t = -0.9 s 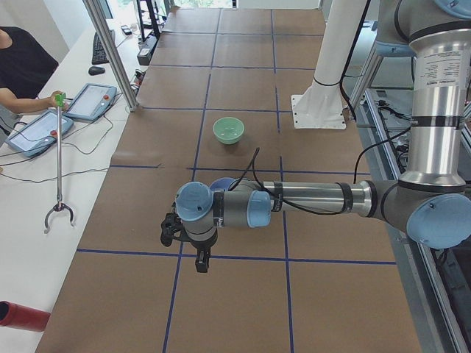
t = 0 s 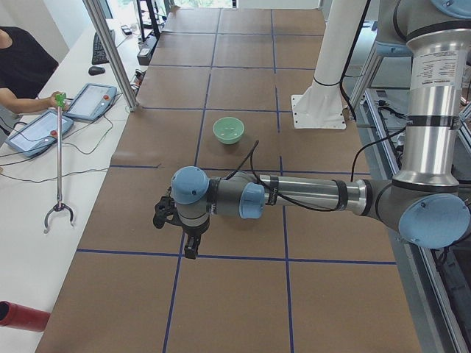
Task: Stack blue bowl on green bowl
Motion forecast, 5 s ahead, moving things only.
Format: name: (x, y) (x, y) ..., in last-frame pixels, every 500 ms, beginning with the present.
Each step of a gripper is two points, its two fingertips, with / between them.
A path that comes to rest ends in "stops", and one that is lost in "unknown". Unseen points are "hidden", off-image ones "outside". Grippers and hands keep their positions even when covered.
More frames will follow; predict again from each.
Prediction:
blue bowl: (227, 195) (227, 195) (227, 195) (227, 195) (227, 195) (229, 184) (231, 173) (232, 161) (228, 142) (225, 124) (224, 113)
robot's left gripper: (194, 253)/(202, 227) (199, 221)/(204, 198) (217, 217)/(220, 195) (225, 220)/(226, 200) (226, 219)/(227, 202) (228, 212)/(228, 211) (234, 201)/(234, 200) (230, 179)/(230, 178) (220, 158)/(220, 157) (226, 129)/(226, 128) (226, 127)/(225, 126)

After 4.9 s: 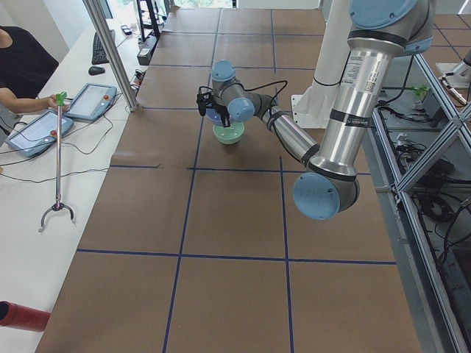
blue bowl: (222, 111) (227, 119) (228, 123) (228, 127) stops
robot's left gripper: (225, 126)/(225, 125) (228, 130)/(228, 130) (230, 132)/(230, 131) (231, 137)/(230, 128) (226, 134)/(226, 117) (201, 142)/(208, 125) (178, 190)/(191, 173) (190, 250)/(200, 226) (201, 264)/(207, 237) (205, 267)/(209, 240) (209, 268)/(212, 241)

